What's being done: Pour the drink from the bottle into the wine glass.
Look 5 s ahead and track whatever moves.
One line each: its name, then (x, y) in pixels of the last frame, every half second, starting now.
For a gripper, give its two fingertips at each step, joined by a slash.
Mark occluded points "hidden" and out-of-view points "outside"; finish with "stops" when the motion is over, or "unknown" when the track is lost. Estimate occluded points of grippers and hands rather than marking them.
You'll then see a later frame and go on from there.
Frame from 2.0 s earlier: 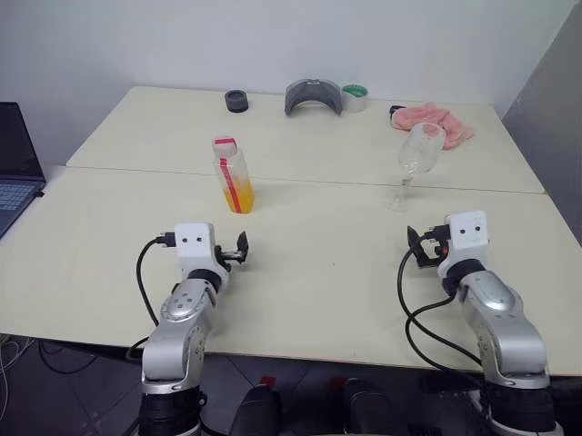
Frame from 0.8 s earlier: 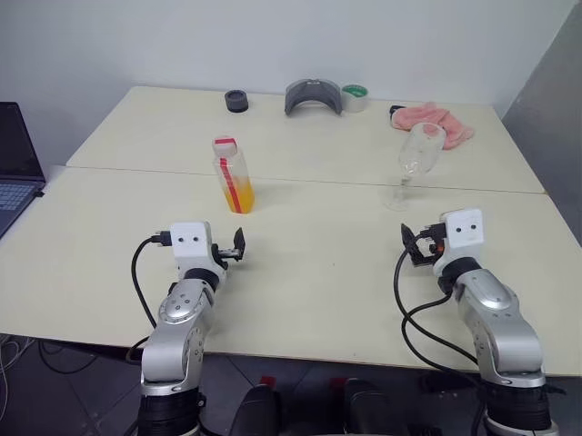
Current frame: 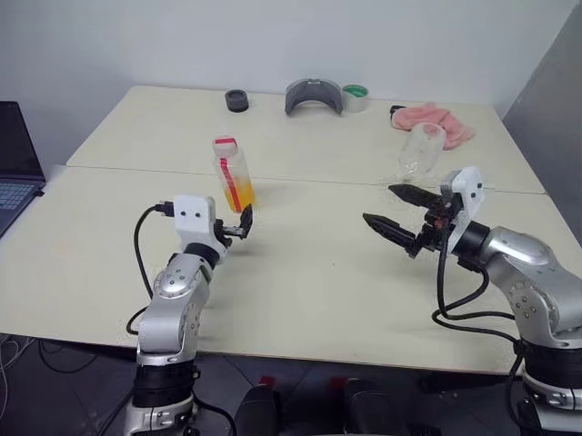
clear bottle with orange drink: (234, 177) (234, 177) (234, 177) (234, 177) (234, 177) (234, 177) (244, 179) (280, 192) (316, 205) (327, 206) (326, 204)
white bottle cap with red stripe: (225, 145) (225, 145) (225, 145) (225, 145) (225, 145) (226, 145) (238, 147) (278, 157) (318, 166) (331, 167) (330, 165)
left gripper: (200, 203)/(250, 203) (195, 184)/(245, 184) (197, 174)/(246, 174) (205, 164)/(253, 163) (212, 159)/(258, 158) (216, 158)/(254, 157) (230, 160)/(258, 160) (277, 170)/(299, 179) (324, 180)/(340, 198) (339, 181)/(352, 203) (338, 179)/(351, 201)
right gripper: (363, 214)/(387, 187) (347, 214)/(368, 181) (342, 214)/(362, 181) (340, 213)/(363, 178) (342, 211)/(366, 177) (342, 210)/(367, 177) (341, 206)/(366, 173) (334, 192)/(358, 159) (326, 177)/(350, 145) (314, 177)/(338, 142) (302, 172)/(332, 143)

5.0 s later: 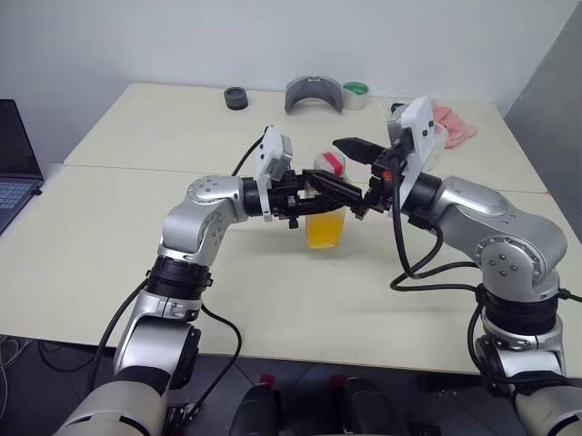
clear bottle with orange drink: (326, 204) (327, 203) (324, 205) (314, 207) (319, 212) (328, 208) (329, 206) (325, 205) (314, 203) (317, 208) (319, 206)
white bottle cap with red stripe: (330, 165) (332, 163) (325, 163) (315, 162) (321, 168) (332, 164) (335, 163) (331, 162) (316, 160) (321, 164) (323, 163)
right gripper: (302, 172)/(332, 143) (307, 160)/(325, 144) (303, 166)/(310, 144) (302, 171)/(299, 140) (323, 178)/(335, 132) (296, 152)/(333, 124) (297, 153)/(325, 132) (296, 156)/(310, 137) (287, 161)/(287, 139) (309, 175)/(308, 130) (301, 164)/(328, 128)

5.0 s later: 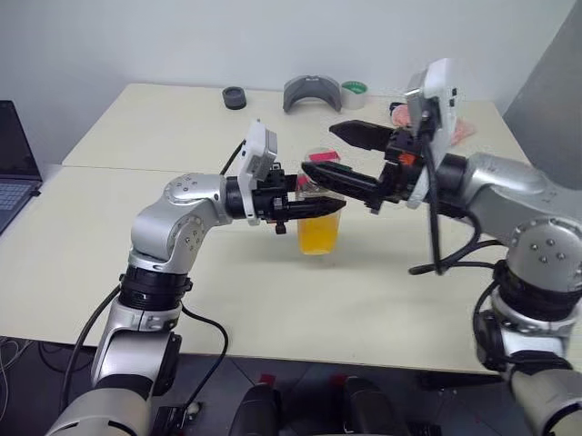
white bottle cap with red stripe: (323, 163) (331, 163) (332, 166) (333, 163) (334, 163) (337, 163) (334, 163) (327, 164) (327, 164) (333, 161) (334, 161)
right gripper: (301, 164)/(328, 128) (295, 142)/(336, 121) (310, 147)/(329, 134) (296, 163)/(335, 137) (300, 159)/(335, 137) (306, 164)/(325, 144) (315, 168)/(320, 138) (324, 173)/(320, 128) (320, 152)/(349, 111) (304, 155)/(344, 124) (309, 159)/(348, 129)

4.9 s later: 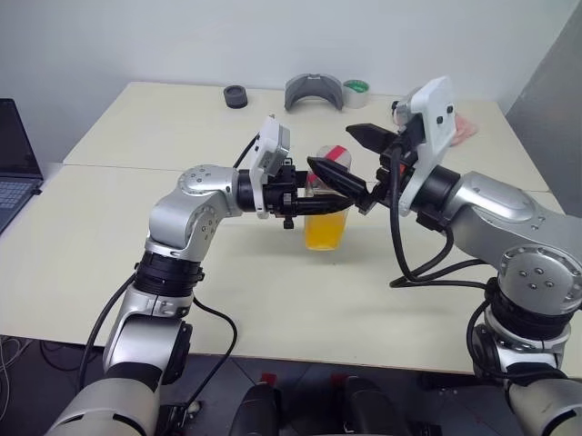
white bottle cap with red stripe: (334, 161) (333, 160) (333, 160) (333, 158) (333, 157) (332, 158) (332, 159) (332, 159) (331, 159) (332, 157) (343, 138)
right gripper: (306, 158)/(346, 128) (318, 162)/(355, 131) (329, 166)/(365, 135) (341, 169)/(376, 138) (344, 170)/(378, 140) (346, 175)/(379, 145) (345, 162)/(375, 132) (322, 161)/(351, 132) (306, 166)/(335, 136) (310, 157)/(328, 137) (321, 137)/(337, 121)

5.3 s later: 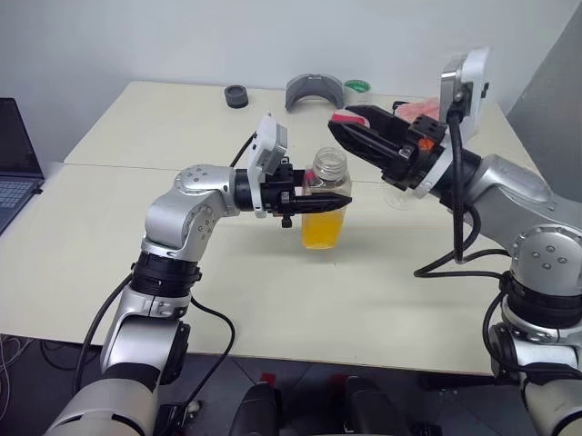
clear bottle with orange drink: (326, 200) (328, 201) (329, 199) (328, 198) (314, 182) (243, 161) (222, 163) (216, 171) stops
white bottle cap with red stripe: (350, 124) (423, 217) (426, 253) (425, 257) stops
left gripper: (339, 177)/(353, 200) (342, 178)/(356, 201) (343, 177)/(356, 199) (342, 176)/(356, 198) (323, 160)/(339, 178) (233, 141)/(262, 146) (206, 144)/(237, 144) (192, 154)/(236, 153) (194, 179)/(241, 178) (203, 200)/(251, 201) (259, 203)/(294, 219)
right gripper: (328, 124)/(345, 108) (408, 211)/(429, 205) (404, 245)/(446, 238) (399, 219)/(439, 200) (366, 200)/(392, 164) (343, 202)/(363, 163) (332, 200)/(352, 161) (325, 196)/(346, 157) (338, 210)/(360, 174) (359, 219)/(385, 189) (395, 209)/(433, 195)

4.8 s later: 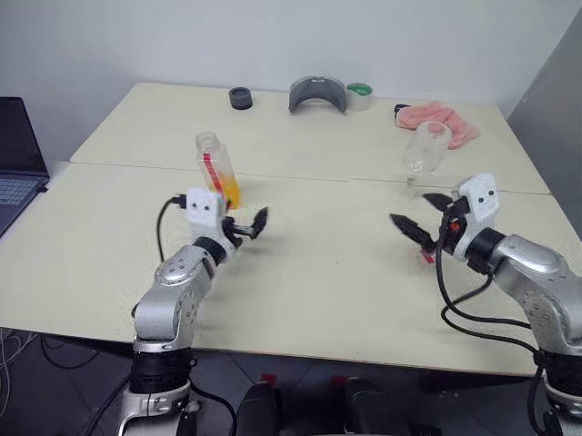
clear bottle with orange drink: (217, 172) (213, 173) (213, 173) (213, 173) (203, 175) (213, 173) (207, 175) (208, 175) stops
white bottle cap with red stripe: (427, 258) (424, 257) (424, 257) (424, 257) (416, 254) (424, 257) stops
clear wine glass: (419, 165) (415, 165) (415, 165) (415, 163) (398, 158) (285, 194) (289, 201) (293, 202) stops
left gripper: (227, 200)/(267, 207) (306, 209)/(333, 238) (295, 200)/(322, 225) (291, 198)/(319, 222) (276, 211)/(306, 233) (222, 282)/(263, 298) (212, 275)/(254, 291) (200, 263)/(241, 275) (178, 244)/(219, 249) (179, 210)/(220, 214) (185, 197)/(224, 203)
right gripper: (390, 214)/(423, 195) (403, 201)/(447, 195) (382, 190)/(422, 185) (391, 179)/(412, 177) (381, 175)/(391, 172) (270, 214)/(276, 209) (278, 221)/(285, 216) (303, 240)/(318, 220) (342, 261)/(357, 225) (356, 262)/(370, 221) (356, 250)/(373, 212)

